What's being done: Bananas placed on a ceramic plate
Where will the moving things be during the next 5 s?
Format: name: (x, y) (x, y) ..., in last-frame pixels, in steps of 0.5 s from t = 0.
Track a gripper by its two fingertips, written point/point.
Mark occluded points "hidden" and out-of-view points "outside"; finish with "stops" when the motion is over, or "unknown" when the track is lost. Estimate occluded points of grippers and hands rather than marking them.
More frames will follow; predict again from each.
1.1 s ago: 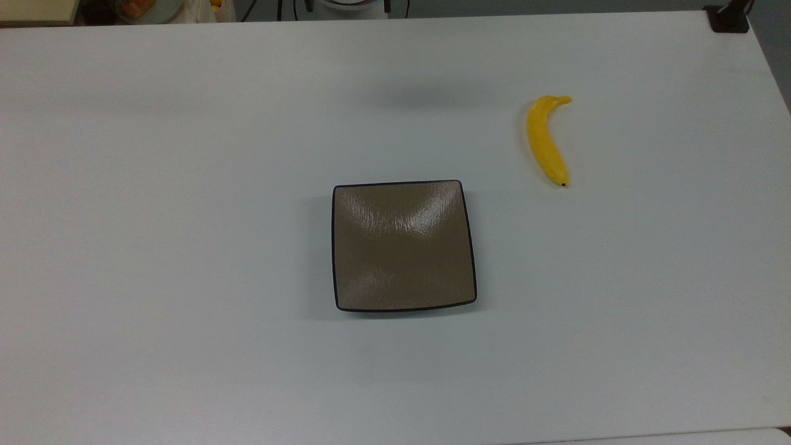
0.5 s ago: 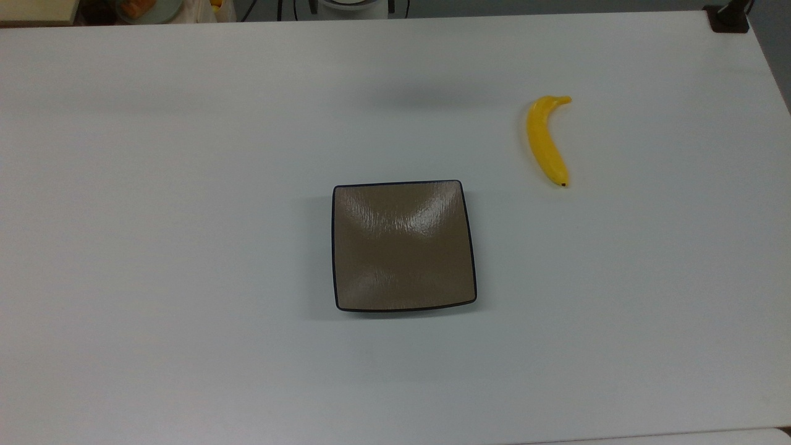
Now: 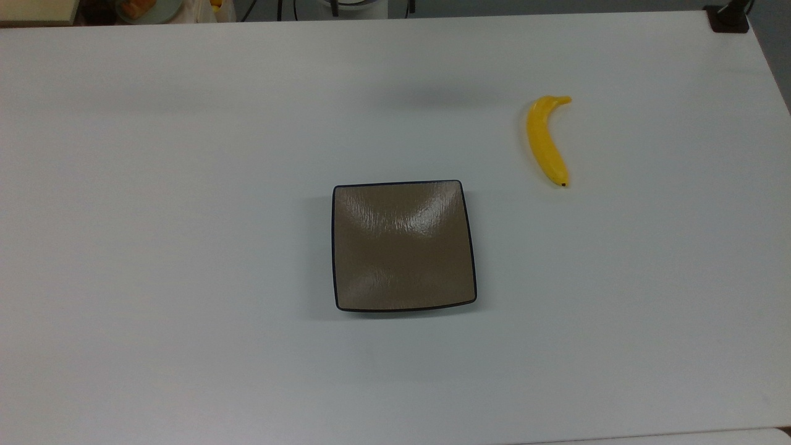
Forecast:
yellow banana: (544, 138) (544, 138) (544, 138) (544, 138) (544, 138) (544, 138) (544, 138) (544, 138) (546, 138) (542, 128) (507, 100)
gripper: (340, 11)/(408, 9) (430, 2)/outside outside (548, 29)/(607, 23) (534, 82)/(587, 77) (529, 103)/(579, 99) (520, 125)/(569, 121) (519, 132)/(557, 128) (529, 133)/(547, 131) (524, 121)/(544, 120) (489, 87)/(511, 85)

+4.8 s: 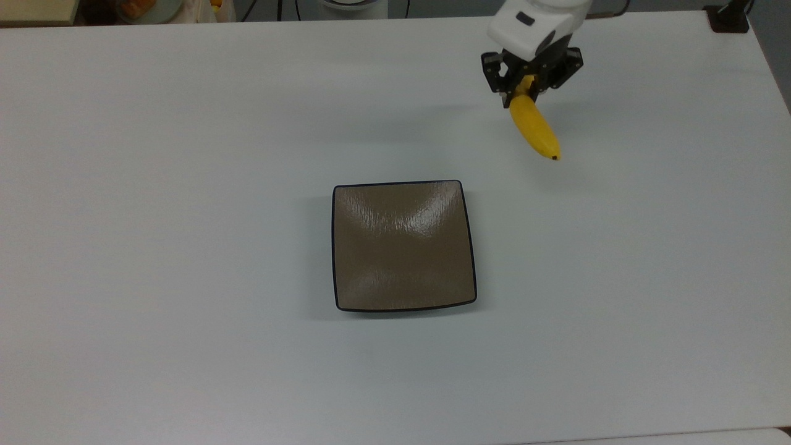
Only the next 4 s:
yellow banana: (529, 110) (477, 87) (423, 101) (389, 150) (394, 208) (398, 230) (400, 261) (405, 251) (409, 244)
gripper: (507, 102)/(528, 101) (449, 79)/(472, 75) (391, 100)/(409, 88) (360, 158)/(372, 142) (369, 217)/(379, 201) (374, 240)/(383, 224) (377, 257)/(398, 230) (364, 244)/(407, 210) (304, 78)/(367, 61)

